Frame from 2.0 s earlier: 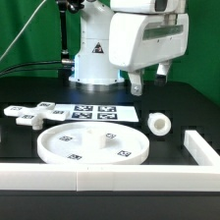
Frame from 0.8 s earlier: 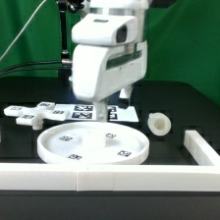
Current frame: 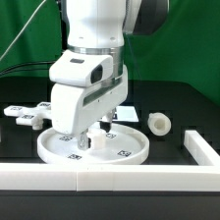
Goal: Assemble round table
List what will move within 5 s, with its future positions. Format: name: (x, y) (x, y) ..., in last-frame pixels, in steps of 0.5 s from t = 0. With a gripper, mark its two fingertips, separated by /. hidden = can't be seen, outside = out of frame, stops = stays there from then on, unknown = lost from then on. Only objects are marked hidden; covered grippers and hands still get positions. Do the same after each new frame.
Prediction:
white round tabletop: (93, 145) (93, 145) (102, 146) (111, 147) (129, 149) (137, 150) stops
gripper: (85, 147)/(103, 133) (85, 150)/(102, 135) (88, 147)/(99, 138) (105, 148)/(113, 138) (130, 153)/(137, 143) (134, 154)/(142, 142) (132, 146)/(144, 132) (140, 116)/(163, 109) (152, 116)/(176, 110) (159, 108)/(187, 105) (156, 106)/(183, 103)

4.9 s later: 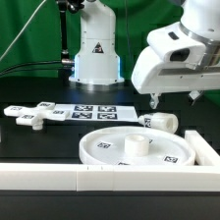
white cylindrical table leg: (159, 122) (159, 122) (159, 122) (160, 122) (160, 112) (157, 96) (148, 97) (141, 93) (135, 88) (138, 81) (139, 88)
gripper: (157, 106)/(185, 104) (155, 107)/(181, 104) (152, 120)/(178, 116) (155, 126)/(176, 122) (157, 124)/(173, 121) (150, 96)/(167, 91) (148, 98)/(165, 93) (130, 87)/(149, 84) (127, 87)/(147, 86) (129, 76)/(150, 76) (127, 78)/(150, 77)

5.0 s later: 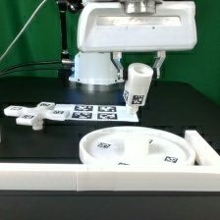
white round tabletop: (137, 150) (137, 150) (137, 150) (137, 150) (137, 150) (134, 150) (130, 150) stops
white cylindrical table leg: (139, 88) (145, 90) (147, 94) (145, 104) (143, 112) (140, 116) (134, 117) stops
gripper: (127, 78)/(150, 77) (125, 78)/(148, 78) (134, 83)/(158, 83) (134, 94)/(157, 93) (132, 101)/(155, 100) (129, 106)/(152, 106) (125, 106)/(148, 107) (123, 91)/(161, 91) (124, 81)/(162, 80) (122, 85)/(160, 83) (130, 86)/(166, 80)

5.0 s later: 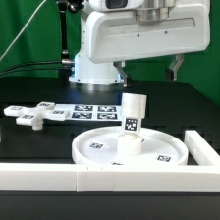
white round tabletop: (130, 150) (130, 150) (130, 150) (130, 150) (130, 150) (130, 150) (130, 150) (132, 150) (137, 150) stops
white cylindrical table leg: (133, 116) (133, 116) (133, 116) (133, 116) (133, 116) (132, 117) (130, 119) (132, 120) (137, 121) stops
gripper: (130, 86)/(166, 80) (111, 97)/(147, 93) (114, 100)/(149, 97) (113, 105)/(147, 102) (112, 109)/(145, 105) (119, 108)/(140, 106) (118, 110)/(141, 108) (121, 110)/(144, 110) (129, 110)/(148, 112) (132, 110)/(146, 112) (137, 109)/(139, 114)

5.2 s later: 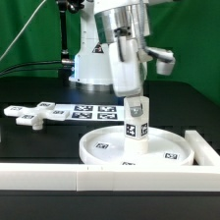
gripper: (138, 109)/(137, 114) (139, 109)/(137, 117) (132, 111)/(142, 118) (128, 113)/(159, 115) (125, 115)/(161, 114) (123, 117)/(162, 113) (123, 118)/(158, 112) (131, 119)/(155, 111) (135, 120)/(149, 111) (136, 120)/(140, 111) (135, 119)/(138, 113)

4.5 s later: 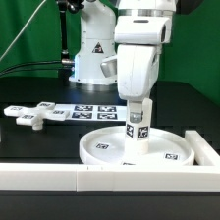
gripper: (136, 120)/(140, 111) (135, 119)/(138, 113) (132, 118)/(145, 114) (128, 118)/(148, 115) (126, 116)/(150, 116) (128, 114)/(149, 118) (130, 114)/(149, 118) (121, 116)/(159, 118) (121, 118)/(159, 116) (126, 119)/(156, 114) (128, 121)/(149, 112)

